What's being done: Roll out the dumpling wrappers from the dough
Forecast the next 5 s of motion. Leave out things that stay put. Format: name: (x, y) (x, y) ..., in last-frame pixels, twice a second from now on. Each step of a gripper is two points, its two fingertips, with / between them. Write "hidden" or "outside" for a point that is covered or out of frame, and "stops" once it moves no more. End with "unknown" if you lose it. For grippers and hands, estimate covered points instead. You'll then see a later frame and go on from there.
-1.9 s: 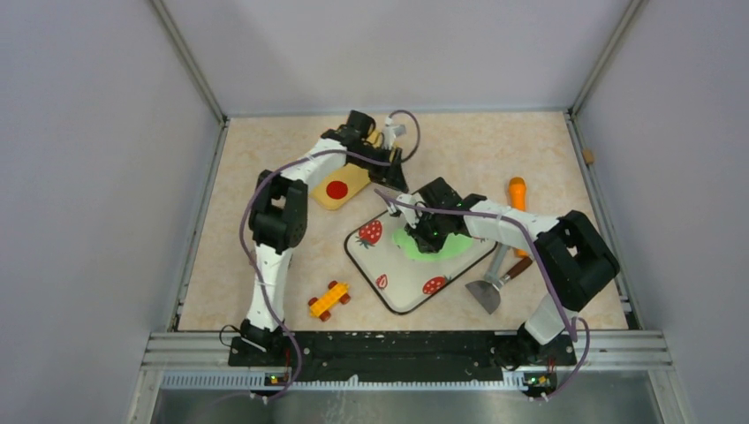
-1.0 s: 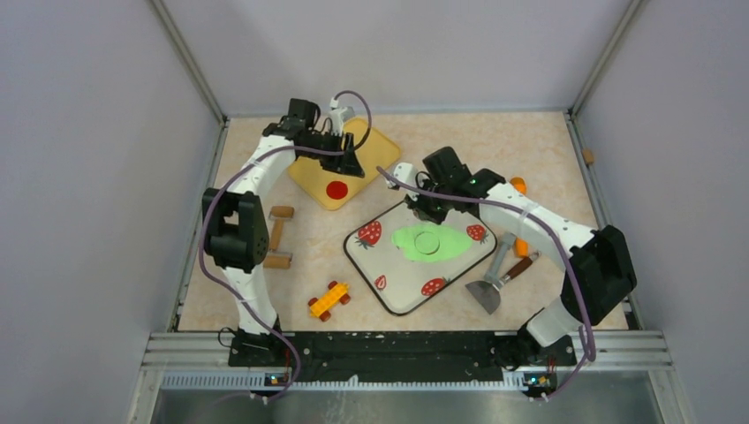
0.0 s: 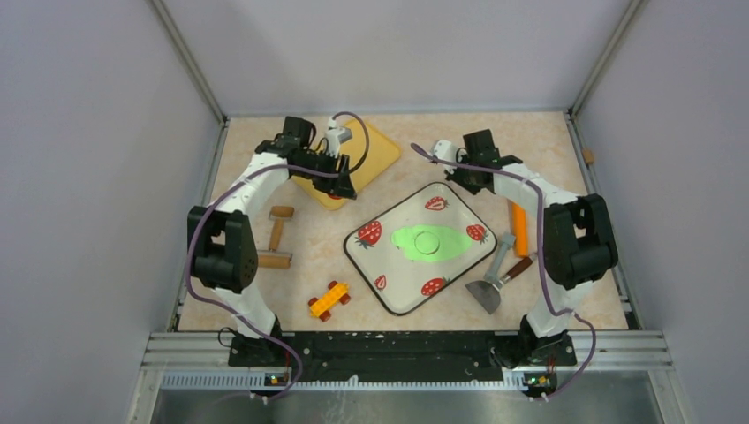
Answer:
strawberry-print tray: (421, 248) (421, 248) (421, 248) (421, 248) (421, 248) (421, 248) (421, 239) (422, 231) stops
green dough sheet: (433, 242) (433, 242) (433, 242) (433, 242) (433, 242) (433, 242) (432, 233) (434, 225) stops
round green dough wrapper: (427, 242) (427, 242) (427, 242) (427, 242) (427, 242) (427, 242) (429, 232) (430, 224) stops
robot's left gripper: (349, 193)/(357, 197) (354, 201)/(362, 205) (355, 211)/(366, 214) (377, 231)/(391, 233) (365, 213)/(380, 213) (355, 218)/(367, 219) (365, 229)/(366, 229) stops
robot's right gripper: (467, 183)/(467, 182) (469, 192)/(474, 185) (451, 196)/(461, 185) (443, 228)/(456, 223) (420, 225)/(434, 213) (386, 239)/(405, 220) (386, 241)/(401, 223) (398, 234)/(406, 225) (403, 228)/(404, 227) (418, 211)/(418, 211) (426, 203)/(432, 197)

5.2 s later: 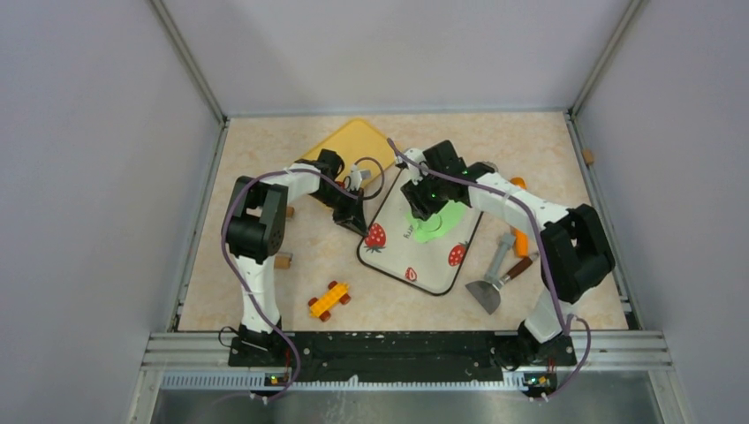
green dough sheet: (435, 221) (435, 221) (435, 221) (435, 221) (443, 216) (447, 212) (451, 210) (452, 209) (448, 217) stops
robot's right gripper: (414, 214)/(425, 204) (408, 224)/(416, 218) (406, 219)/(410, 215) (411, 216)/(412, 215) (442, 198)/(443, 197) (480, 190)/(481, 189) (479, 188)/(480, 188) (487, 181)/(488, 180) (458, 215)/(467, 212) (448, 222)/(450, 208) (446, 238)/(445, 222)

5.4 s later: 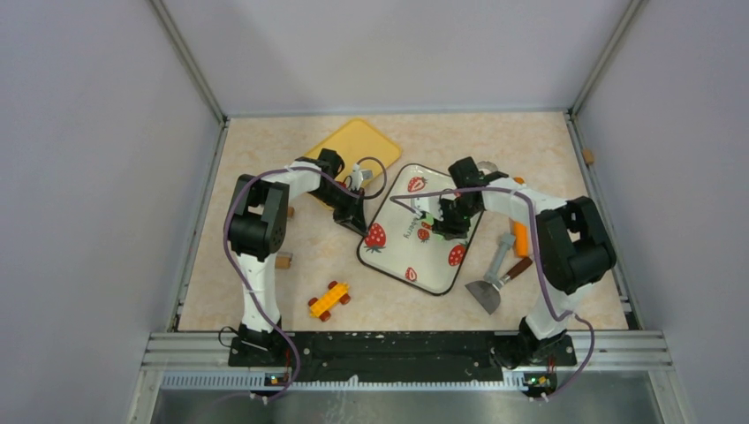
green dough sheet: (448, 217) (449, 218) (453, 219) (454, 212) (457, 200) (458, 204) (456, 212) stops
robot's left gripper: (367, 234)/(367, 234) (367, 234)/(367, 234) (367, 234)/(367, 234) (367, 234)/(367, 234) (366, 234)/(366, 234) (366, 234)/(366, 234) (364, 234)/(365, 234) (373, 194)/(382, 195) (419, 192)/(430, 183) (443, 200)/(456, 194) (446, 202)/(460, 198)
robot's right gripper: (446, 238)/(444, 224) (447, 242)/(446, 240) (461, 247)/(461, 246) (461, 195)/(462, 194) (465, 174)/(466, 173) (461, 181)/(463, 178) (455, 209)/(465, 201) (457, 214)/(464, 198) (456, 208)/(461, 187) (452, 205)/(457, 184) (451, 203)/(457, 181)

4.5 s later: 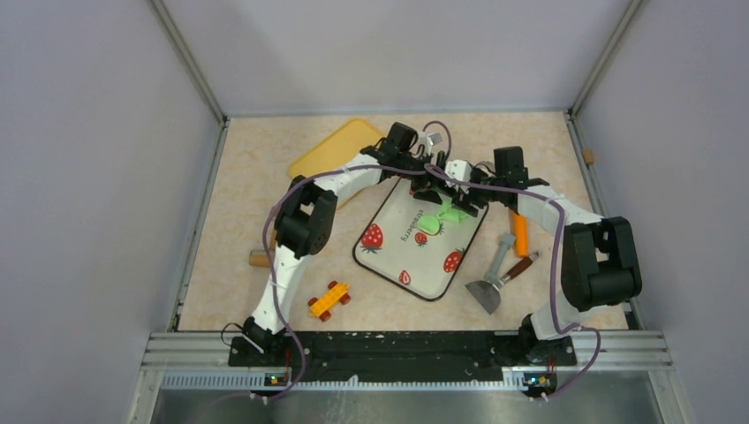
robot's left gripper: (443, 201)/(457, 195) (446, 202)/(460, 198) (444, 200)/(458, 198) (436, 191)/(450, 189) (445, 179)/(457, 175) (455, 195)/(467, 191) (451, 198)/(462, 198) (449, 202)/(462, 203) (446, 197)/(462, 196) (447, 181)/(465, 176) (445, 188)/(463, 182)
robot's right gripper: (452, 205)/(457, 184) (451, 202)/(457, 181) (452, 202)/(459, 181) (455, 192)/(461, 170) (454, 190)/(461, 168) (451, 192)/(457, 170) (450, 197)/(454, 175) (459, 187)/(463, 164) (466, 170)/(481, 150) (453, 192)/(470, 178) (452, 184)/(471, 174)

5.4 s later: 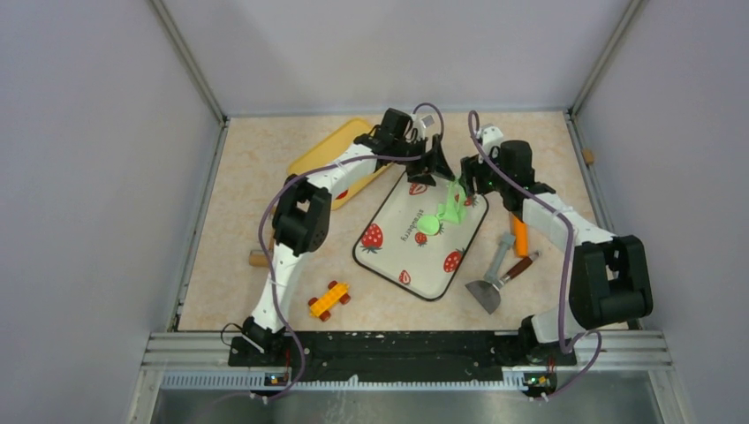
robot's left gripper: (438, 184)/(455, 178) (431, 185)/(447, 181) (422, 171)/(435, 167) (443, 185)/(458, 181) (440, 188)/(456, 184) (439, 188)/(456, 184) (427, 177)/(443, 178) (372, 200)/(387, 210) (368, 219)/(376, 223) (365, 224)/(367, 225) (368, 227)/(368, 227)
robot's right gripper: (461, 180)/(481, 172) (459, 190)/(477, 182) (455, 188)/(472, 179) (457, 183)/(474, 173) (459, 186)/(476, 175) (465, 176)/(481, 165) (472, 170)/(490, 161) (484, 184)/(502, 173) (480, 209)/(488, 203) (436, 222)/(444, 211) (439, 223)/(440, 204)

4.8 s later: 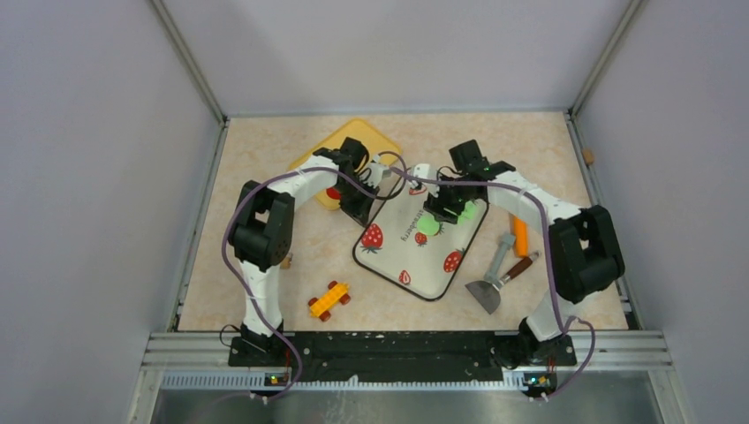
robot's right gripper: (436, 219)/(440, 200) (441, 223)/(441, 204) (443, 221)/(443, 202) (445, 223)/(445, 205) (446, 225)/(445, 207) (446, 231)/(445, 212) (444, 223)/(446, 204) (448, 219)/(452, 201) (454, 205)/(460, 187) (459, 202)/(467, 187) (455, 186)/(463, 171)

